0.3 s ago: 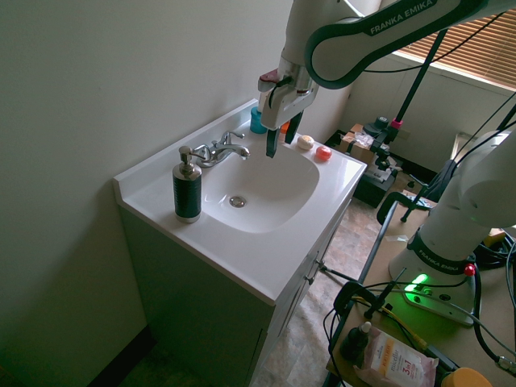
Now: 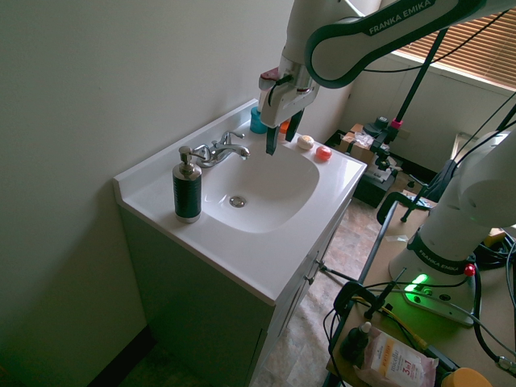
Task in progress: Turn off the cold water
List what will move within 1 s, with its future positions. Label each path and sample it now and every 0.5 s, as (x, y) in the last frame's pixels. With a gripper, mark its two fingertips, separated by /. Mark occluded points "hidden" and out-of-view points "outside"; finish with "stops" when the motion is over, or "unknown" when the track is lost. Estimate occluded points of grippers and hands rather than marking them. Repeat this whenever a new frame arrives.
white gripper with black fingers: (271, 154)/(288, 141) (248, 140)/(269, 129) (235, 139)/(256, 128)

